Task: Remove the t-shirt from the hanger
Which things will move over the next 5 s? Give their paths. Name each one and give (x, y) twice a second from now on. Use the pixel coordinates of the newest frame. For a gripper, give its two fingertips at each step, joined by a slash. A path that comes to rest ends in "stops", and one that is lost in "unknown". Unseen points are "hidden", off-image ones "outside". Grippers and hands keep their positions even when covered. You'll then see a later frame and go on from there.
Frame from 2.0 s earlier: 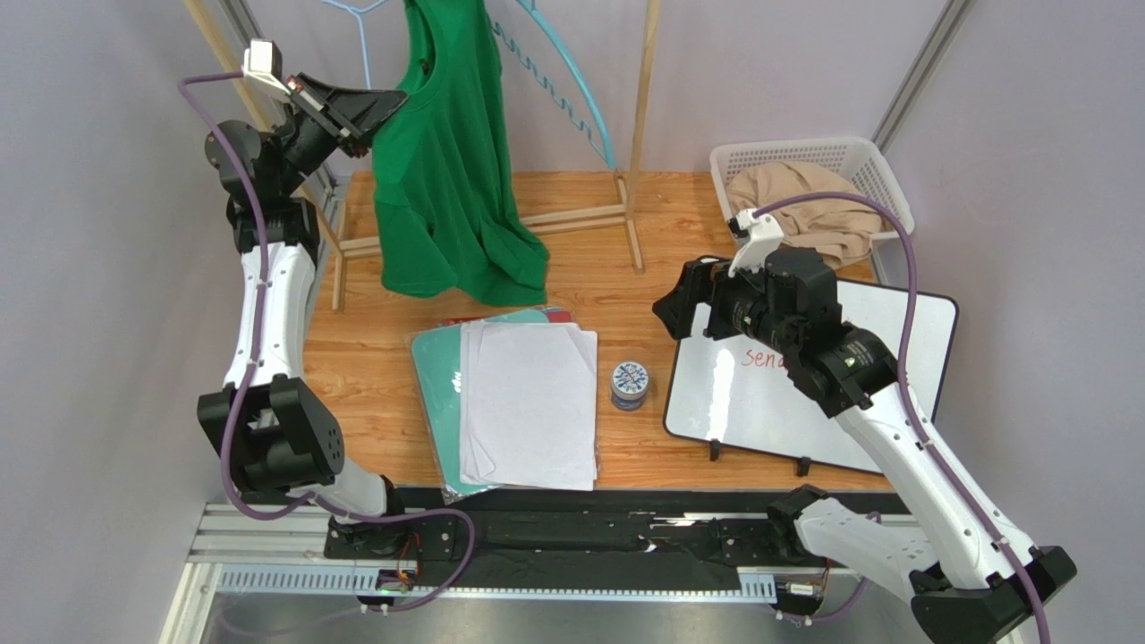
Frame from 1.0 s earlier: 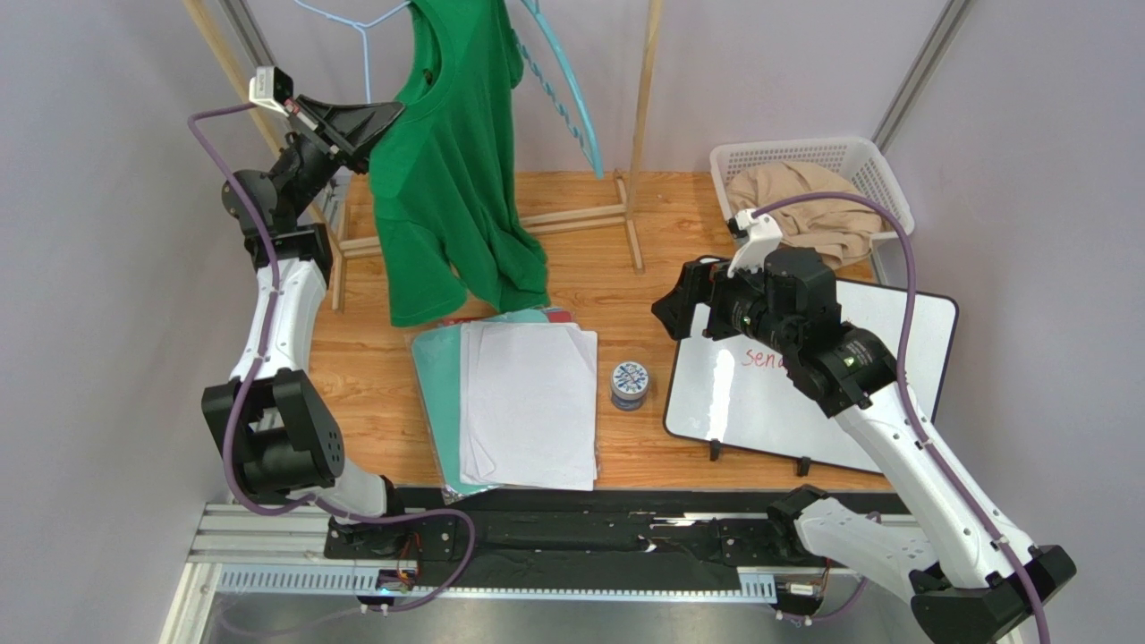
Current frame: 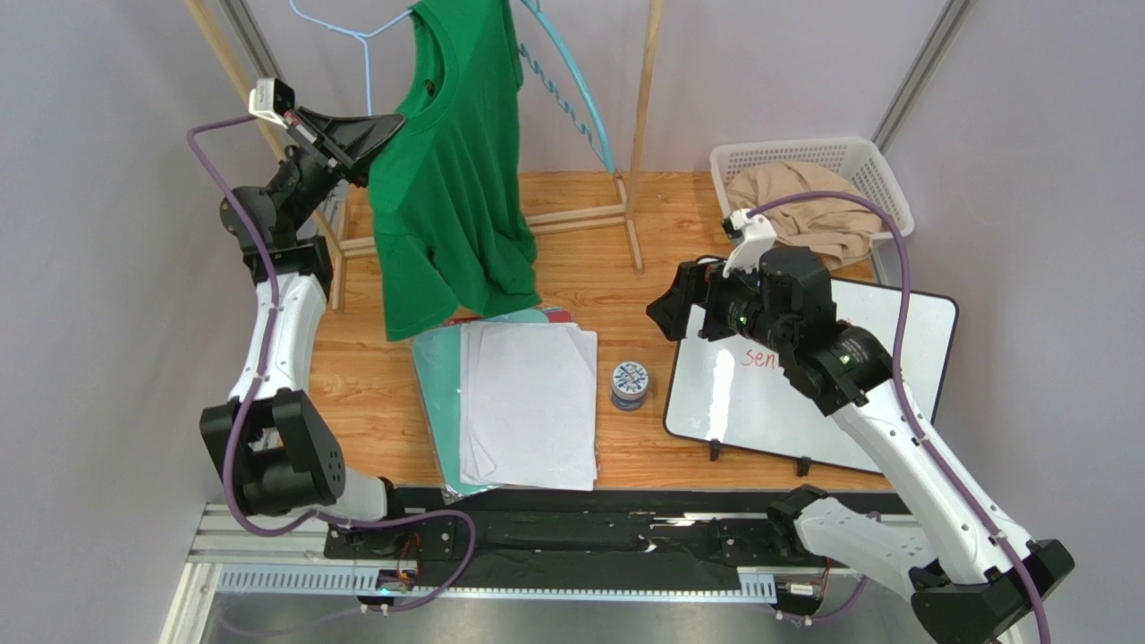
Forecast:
green t-shirt: (451, 173) (454, 206) (447, 295) (451, 307) (456, 303) (459, 296) (474, 318) (478, 312) (480, 313) (478, 304) (472, 294)
light blue wire hanger: (386, 66) (378, 111) (358, 178) (389, 206) (415, 203) (415, 194) (455, 238) (458, 224) (460, 224) (453, 209) (411, 187)
robot's left gripper: (401, 113)/(401, 113) (402, 168)/(402, 168) (406, 216)/(406, 216) (429, 234)/(429, 234) (457, 239)/(457, 239) (469, 230)/(469, 230) (432, 254)/(466, 236) (417, 262)/(442, 239) (469, 243)/(482, 227) (468, 204)/(468, 204) (423, 178)/(423, 178)
robot's right gripper: (647, 310)/(695, 300) (619, 326)/(666, 310) (492, 324)/(537, 280) (434, 328)/(463, 282) (440, 309)/(454, 288) (478, 283)/(478, 282) (507, 275)/(507, 275) (518, 273)/(518, 273) (518, 279)/(518, 279) (511, 306)/(530, 283) (495, 329)/(531, 291)

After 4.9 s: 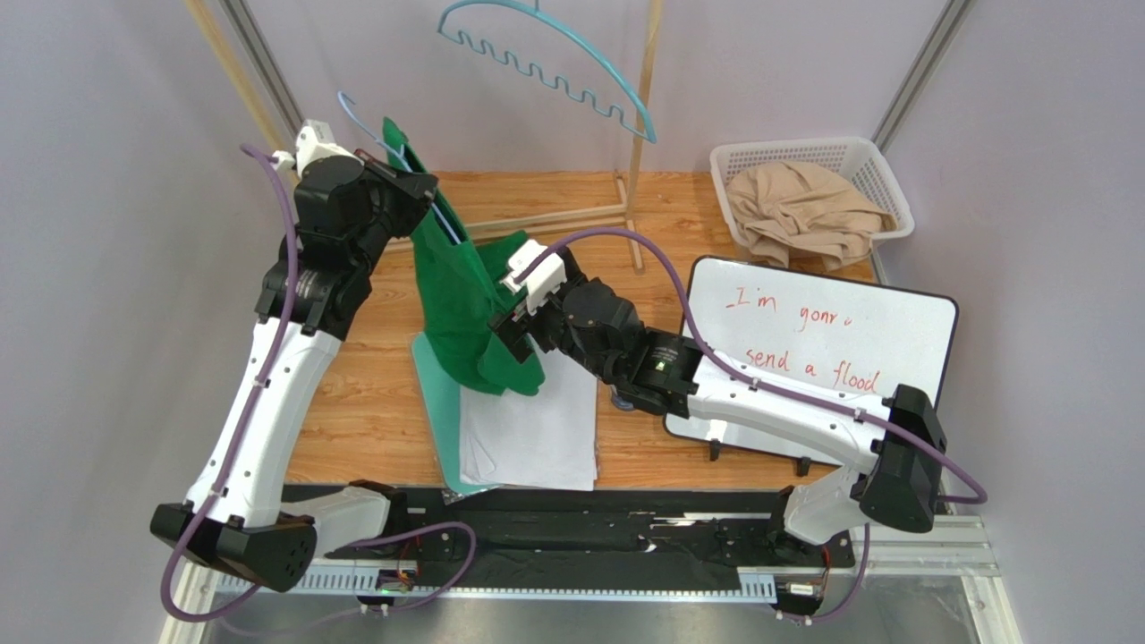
green t-shirt: (472, 293) (472, 296) (492, 291) (504, 284) (540, 250) (555, 252) (554, 288) (553, 300) (552, 298) (552, 297) (545, 270)
light blue wire hanger: (415, 188) (399, 183) (407, 182) (435, 177) (471, 189) (414, 230) (397, 272) (411, 289) (415, 297) (420, 303) (423, 304)
robot's left gripper: (430, 177)/(430, 177) (411, 176)/(411, 176) (401, 154)/(401, 154) (439, 144)/(439, 144) (493, 172)/(493, 172) (415, 221)/(415, 221) (423, 265)/(423, 265) (429, 279)/(429, 279) (431, 286)/(431, 286) (437, 292)/(437, 292) (437, 294)/(437, 294)
robot's right gripper: (497, 320)/(538, 278) (504, 326)/(504, 326) (573, 337)/(573, 337) (569, 310)/(569, 310) (564, 164)/(564, 164) (549, 144)/(549, 144) (533, 225)/(537, 222) (538, 312)/(577, 284) (533, 316)/(569, 289) (553, 300)/(554, 299) (549, 235)/(549, 235)

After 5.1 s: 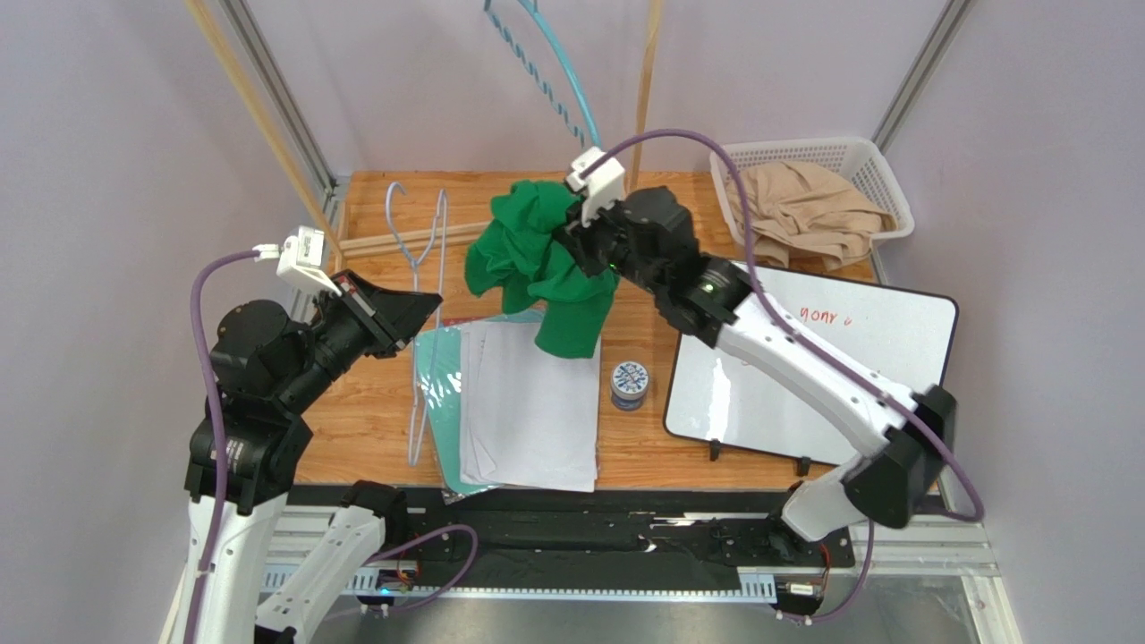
green t-shirt: (542, 259) (665, 201) (813, 95) (820, 118) (811, 169) stops
light blue wire hanger: (424, 304) (435, 301) (444, 292) (461, 289) (474, 286) (458, 293) (426, 312) (416, 307) (411, 302) stops
robot's left gripper: (438, 294)/(438, 294) (447, 291)/(447, 291) (456, 287)/(456, 287) (475, 280)/(475, 280) (486, 276)/(486, 276) (479, 286)/(479, 286) (437, 304)/(437, 304) (423, 289)/(423, 289) (416, 287)/(416, 287) (424, 293)/(424, 293) (408, 307)/(427, 287)
robot's right gripper: (562, 229)/(563, 229) (690, 163)/(691, 162) (856, 45)/(857, 45) (840, 111)/(840, 112) (821, 175)/(825, 178) (816, 156)/(856, 185) (792, 194)/(843, 222) (573, 344)/(611, 311) (439, 419)/(469, 378) (444, 384)/(456, 371) (473, 371)/(473, 371)

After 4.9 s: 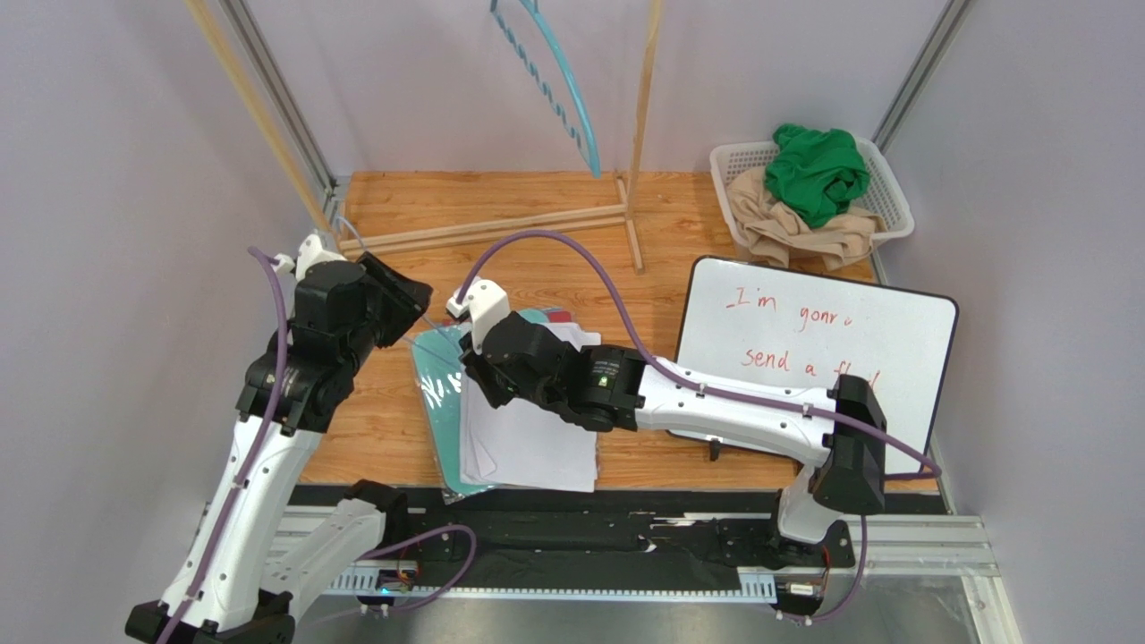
light blue wire hanger: (406, 306) (411, 324) (440, 217) (437, 121) (438, 97) (431, 88) (429, 65) (429, 53) (461, 73) (481, 63) (477, 66)
robot's left gripper: (409, 304)/(426, 287) (371, 339)/(396, 321) (340, 376)/(363, 363) (339, 381)/(363, 369) (335, 382)/(360, 371) (339, 381)/(364, 370) (338, 381)/(364, 370) (338, 382)/(364, 371) (368, 370)/(395, 361) (439, 353)/(465, 347) (548, 388)/(563, 390)
robot's right gripper: (471, 370)/(471, 370) (480, 364)/(480, 364) (497, 262)/(497, 262) (491, 185)/(491, 185) (489, 166)/(489, 166) (490, 165)/(490, 165) (496, 140)/(496, 140) (485, 125)/(485, 125) (476, 165)/(498, 169) (531, 222)/(592, 208) (615, 400)/(655, 380)

